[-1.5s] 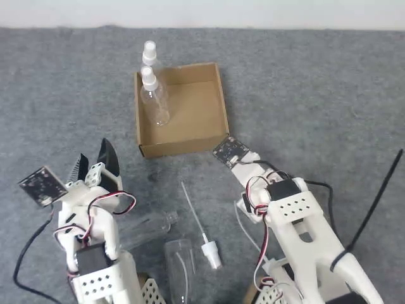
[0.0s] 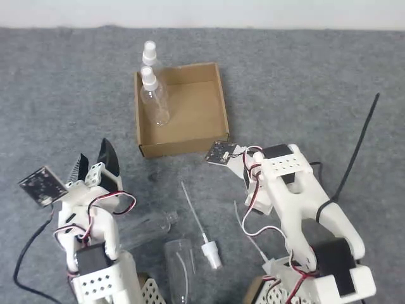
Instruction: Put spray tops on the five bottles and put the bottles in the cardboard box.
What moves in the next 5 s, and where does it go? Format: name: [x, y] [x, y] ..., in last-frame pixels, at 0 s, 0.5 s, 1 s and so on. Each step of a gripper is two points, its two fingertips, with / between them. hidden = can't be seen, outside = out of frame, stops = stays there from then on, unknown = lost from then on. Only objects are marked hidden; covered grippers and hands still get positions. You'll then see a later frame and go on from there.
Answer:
clear plastic bottle: hidden hidden [254, 190] hidden hidden [282, 172] [299, 167] [315, 161] [315, 159] [318, 159] [333, 159]
left gripper: [82, 154]/[104, 139] [82, 154]/[104, 139] [82, 154]/[104, 139] [82, 154]/[104, 139] [82, 154]/[104, 139] [82, 154]/[105, 139] [109, 150]/[132, 145] [141, 150]/[164, 156] [155, 166]/[176, 177] [172, 187]/[190, 201] [181, 209]/[189, 229]
right gripper: [247, 193]/[268, 180] [239, 189]/[262, 176] [232, 186]/[256, 173] [237, 181]/[263, 169] [246, 176]/[274, 165] [261, 162]/[290, 158] [282, 150]/[312, 153] [299, 142]/[329, 150] [298, 141]/[328, 149] [302, 141]/[332, 149] [321, 140]/[350, 151]

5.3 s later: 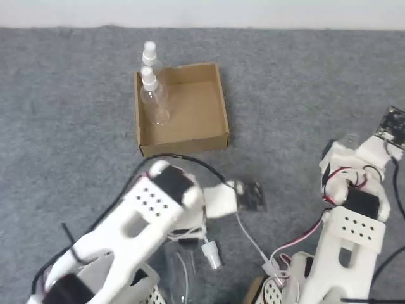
clear plastic bottle: [342, 160] [365, 162] stops
white spray top with tube: [204, 236] [204, 236] hidden hidden hidden hidden hidden [182, 214] [182, 214] [182, 214] [182, 209]
left gripper: [187, 222]/[188, 246] [199, 239]/[199, 265] [202, 241]/[202, 262] [204, 242]/[205, 259] [206, 244]/[208, 256] [202, 239]/[203, 250] [195, 228]/[197, 238] [187, 214]/[189, 224] [188, 214]/[190, 225] [188, 213]/[189, 225] [188, 208]/[189, 219]
right gripper: [332, 140]/[360, 152] [358, 142]/[384, 158] stops

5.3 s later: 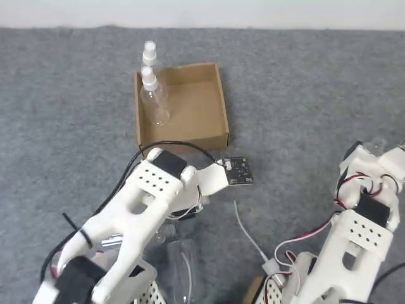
clear plastic bottle: [366, 163] [357, 159] [343, 156] [333, 154] [326, 153] [318, 152] [311, 151] [303, 151] [279, 154] [261, 164] [244, 174]
white spray top with tube: [183, 201] [180, 203] hidden [172, 172] [154, 165] [145, 155] [148, 150] [149, 149] [154, 147] [143, 144] [130, 141]
left gripper: [188, 201]/[190, 212] [185, 198]/[191, 209] [180, 186]/[193, 194] [170, 169]/[190, 176] [143, 155]/[166, 156] [131, 148]/[154, 143] [135, 146]/[155, 137] [138, 145]/[153, 135] [141, 143]/[155, 132] [131, 141]/[143, 129] [118, 138]/[126, 126]
right gripper: [359, 141]/[385, 157] [348, 138]/[375, 153] [333, 134]/[361, 147] [322, 134]/[351, 145] [312, 134]/[342, 143] [304, 134]/[334, 140] [295, 133]/[325, 138] [285, 134]/[315, 136] [260, 145]/[291, 142] [240, 157]/[269, 148] [222, 169]/[248, 155]

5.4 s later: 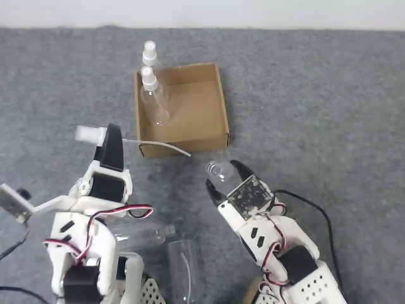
clear plastic bottle: [230, 182] [223, 185] [223, 185] [223, 185] [223, 185] [223, 185] [223, 185] [223, 184] [222, 182] stops
white spray top with tube: [119, 139] [132, 145] [139, 152] [169, 159] [182, 166] [195, 173] [205, 179] [205, 179] [205, 175] stops
left gripper: [108, 136]/[113, 123] [120, 141]/[126, 130] [125, 145]/[134, 134] [156, 153]/[168, 143] [171, 159]/[188, 153] [185, 165]/[208, 163] [189, 167]/[217, 166] [156, 156]/[190, 145] [164, 150]/[196, 139] [174, 152]/[207, 145] [160, 145]/[193, 136]
right gripper: [207, 179]/[231, 160] [199, 184]/[221, 163] [199, 184]/[220, 163] [199, 184]/[220, 163] [199, 184]/[220, 163] [199, 184]/[220, 163] [199, 184]/[220, 163] [199, 184]/[220, 163] [197, 180]/[219, 160] stops

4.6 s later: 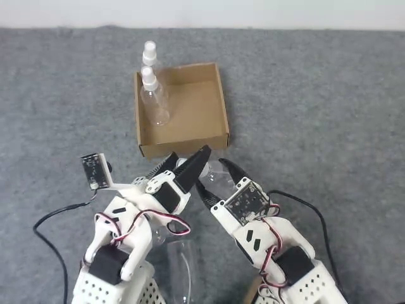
white spray top with tube: [204, 173] [204, 173] [205, 173] [205, 171] [206, 170] [205, 171] [209, 172] [213, 173] [216, 173] stops
left gripper: [175, 153]/[209, 146] [156, 145]/[189, 135] [141, 145]/[169, 131] [142, 147]/[160, 138] [143, 150]/[151, 146] [165, 156]/[171, 154] [188, 162]/[196, 165] [183, 158]/[190, 162] [160, 153]/[166, 151] [124, 147]/[128, 143] [102, 153]/[106, 149]
right gripper: [196, 179]/[219, 159] [196, 179]/[219, 159] [196, 178]/[219, 159] [196, 177]/[219, 159] [196, 176]/[219, 158] [193, 178]/[217, 160] [194, 182]/[218, 161] [198, 181]/[221, 161] [202, 177]/[225, 160] [203, 175]/[227, 159] [203, 174]/[228, 159]

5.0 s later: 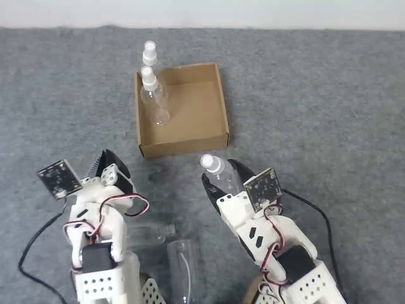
clear plastic bottle: [227, 179] [227, 176] [227, 162] [213, 139] [185, 123] [167, 110] [164, 109] [164, 111] [162, 113] stops
white spray top with tube: [218, 170] [220, 167] [219, 152] [204, 129] [175, 113] [159, 98] [157, 98] [157, 101] [156, 104] stops
left gripper: [102, 153]/[106, 149] [97, 153]/[102, 150] [97, 153]/[101, 150] [82, 153]/[86, 150] [77, 153]/[81, 150] stops
right gripper: [203, 174]/[228, 159] [203, 170]/[228, 156] [201, 156]/[228, 139] [188, 135]/[217, 119] [161, 121]/[189, 104] [144, 106]/[172, 91] [142, 103]/[169, 90] [143, 104]/[168, 93] [143, 109]/[167, 99] [143, 109]/[168, 98] [144, 113]/[171, 101]

